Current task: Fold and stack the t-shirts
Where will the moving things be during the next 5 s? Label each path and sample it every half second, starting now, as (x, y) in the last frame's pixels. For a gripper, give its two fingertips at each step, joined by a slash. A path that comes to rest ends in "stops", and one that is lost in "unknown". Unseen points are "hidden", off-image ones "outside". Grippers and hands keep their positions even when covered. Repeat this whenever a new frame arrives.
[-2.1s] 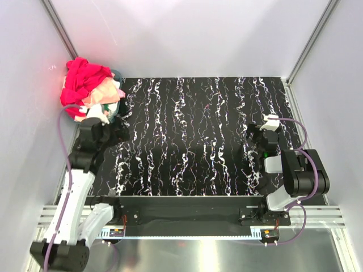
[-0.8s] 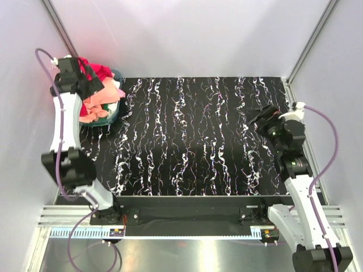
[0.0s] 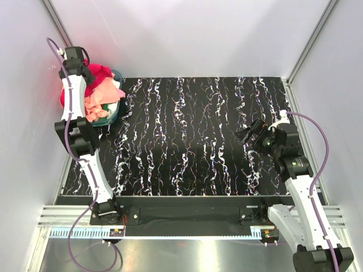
crimson red t-shirt: (83, 84) (83, 84) (83, 84) (94, 84) (107, 83) (142, 110) (167, 137) (167, 137) (167, 137) (160, 131) (149, 121)
peach t-shirt: (98, 100) (98, 100) (98, 100) (95, 98) (92, 96) (105, 98) (116, 103) (116, 103) (116, 103) (113, 99) (90, 83)
light pink t-shirt: (111, 94) (111, 94) (111, 94) hidden hidden (75, 95) (77, 97) (77, 97) (77, 97) (77, 97) (85, 98)
robot's left gripper: (88, 84)/(88, 84) (78, 72)/(85, 69) (76, 89)/(92, 80) (83, 83)/(83, 83) (98, 71)/(98, 71) (155, 83)/(156, 83) (133, 110)/(153, 111) (117, 109)/(135, 109) (119, 122)/(136, 121) (130, 116)/(130, 116) (53, 49)/(53, 49)
robot's right gripper: (236, 134)/(250, 141) (238, 133)/(252, 140) (236, 139)/(250, 146) (235, 140)/(249, 148) (237, 143)/(251, 151) (241, 144)/(256, 153) (239, 148)/(253, 157) (207, 153)/(224, 157) (207, 157)/(225, 161) stops

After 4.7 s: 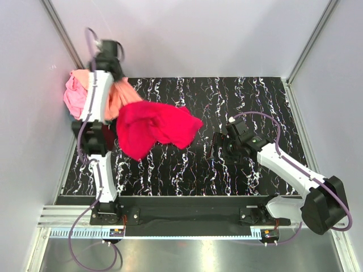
crimson red t-shirt: (155, 126) (145, 118) (145, 118) (145, 118) (145, 118) (145, 118) (145, 118) (161, 123) (194, 140) (197, 140) (201, 138)
peach t-shirt: (110, 94) (77, 76) (81, 97) (82, 101) (82, 99) (82, 98) (82, 97) (81, 100) stops
light pink t-shirt: (77, 97) (91, 98) (97, 89) (99, 85) stops
robot's left gripper: (116, 81)/(116, 81) (49, 52)/(52, 50) (74, 92)/(91, 83) (82, 108)/(101, 98) (100, 140)/(120, 131) (101, 151)/(121, 143) (98, 150)/(118, 141) (111, 150)/(131, 144) (130, 161)/(149, 156) (140, 156)/(157, 151) (150, 144)/(166, 140)
robot's right gripper: (208, 158)/(225, 162) (208, 158)/(225, 162) (208, 159)/(225, 163) (193, 151)/(211, 154) (167, 135)/(182, 138) (155, 138)/(168, 140) (164, 135)/(165, 136) (188, 126)/(188, 126) (231, 132)/(231, 132) (235, 129)/(235, 129) (238, 127)/(238, 127)

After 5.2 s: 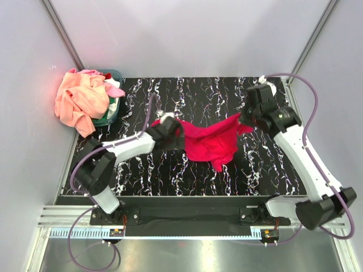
crimson red t-shirt: (202, 138) (205, 133) (205, 133) (195, 133) (195, 137) (197, 139) (197, 139) (197, 139) (195, 135) (181, 128) (207, 138)
robot's left gripper: (164, 146)/(181, 145) (209, 160)/(227, 165) (217, 167)/(217, 167) (158, 126)/(158, 126) (130, 154)/(148, 152) (153, 158)/(167, 157) (160, 159)/(169, 158) (163, 158)/(165, 158) (158, 142)/(158, 142) (128, 105)/(128, 105) (91, 103)/(91, 103)
robot's right gripper: (241, 119)/(241, 119) (242, 107)/(242, 107) (243, 107)/(243, 107) (255, 109)/(255, 109) (250, 129)/(250, 129) (247, 135)/(247, 135) (247, 134)/(247, 134) (247, 134)/(247, 134) (247, 134)/(247, 134) (264, 108)/(264, 108) (325, 102)/(325, 102)

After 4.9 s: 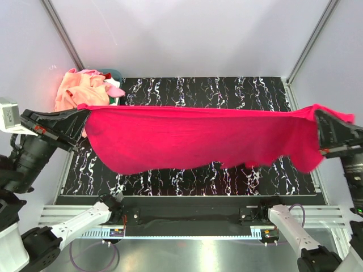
crimson red t-shirt: (208, 137) (206, 141) (211, 145) stops
robot's left gripper: (89, 105)/(89, 105) (126, 87)/(126, 87) (129, 110)/(146, 106) (136, 139)/(153, 136) (140, 149)/(155, 146) (120, 142)/(139, 139) (110, 146)/(130, 143) stops
robot's right gripper: (320, 106)/(320, 106) (263, 59)/(263, 59) (239, 93)/(255, 99) (248, 98)/(262, 104) (258, 114)/(266, 119) (255, 116)/(261, 120) (255, 117)/(261, 121) (256, 119)/(258, 121) (262, 117)/(262, 117) (264, 110)/(264, 110) (265, 95)/(273, 100)

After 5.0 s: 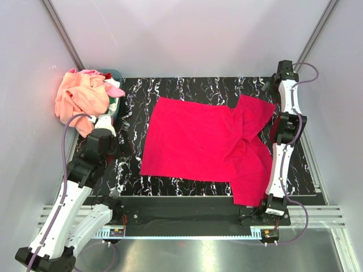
crimson red t-shirt: (212, 144) (212, 144) (212, 144) (212, 142) (210, 133) (209, 130) (209, 130) (209, 130) (209, 130) (205, 130) (202, 130)
robot's left gripper: (109, 147)/(130, 144) (114, 147)/(134, 144) (146, 132)/(162, 129) (156, 130)/(170, 126) (139, 124)/(153, 118) (135, 122)/(151, 116) (131, 174)/(148, 167) (130, 173)/(146, 167) (132, 168)/(143, 163) (136, 161)/(136, 161) (127, 155)/(127, 155)
robot's right gripper: (264, 94)/(275, 101) (266, 90)/(279, 102) (253, 113)/(264, 123) (250, 95)/(260, 104) (234, 72)/(242, 81) (253, 53)/(265, 65) (254, 127)/(269, 140) (248, 143)/(261, 156) (244, 149)/(258, 161) (249, 159)/(262, 174) (234, 177)/(249, 189)

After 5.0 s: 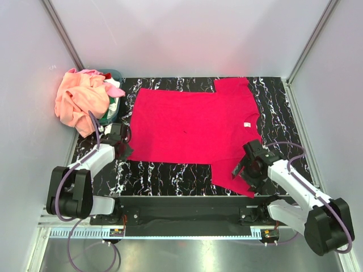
crimson red t-shirt: (202, 130) (202, 130) (201, 130) (200, 131) (199, 131) (198, 126) (199, 122) stops
robot's left gripper: (127, 155)/(127, 155) (127, 154)/(127, 154) (127, 154)/(127, 154) (129, 156)/(129, 156) (132, 162)/(132, 162) (133, 143)/(133, 143) (131, 137)/(131, 137) (131, 135)/(132, 135) (122, 123)/(135, 116) (126, 158)/(139, 150) (129, 154)/(140, 147)
robot's right gripper: (234, 178)/(248, 189) (233, 185)/(240, 190) (232, 186)/(234, 186) (235, 183)/(235, 183) (242, 177)/(242, 177) (239, 143)/(239, 143) (242, 122)/(242, 122) (240, 119)/(240, 119) (243, 101)/(260, 107) (248, 144)/(263, 154) (252, 144)/(261, 153)

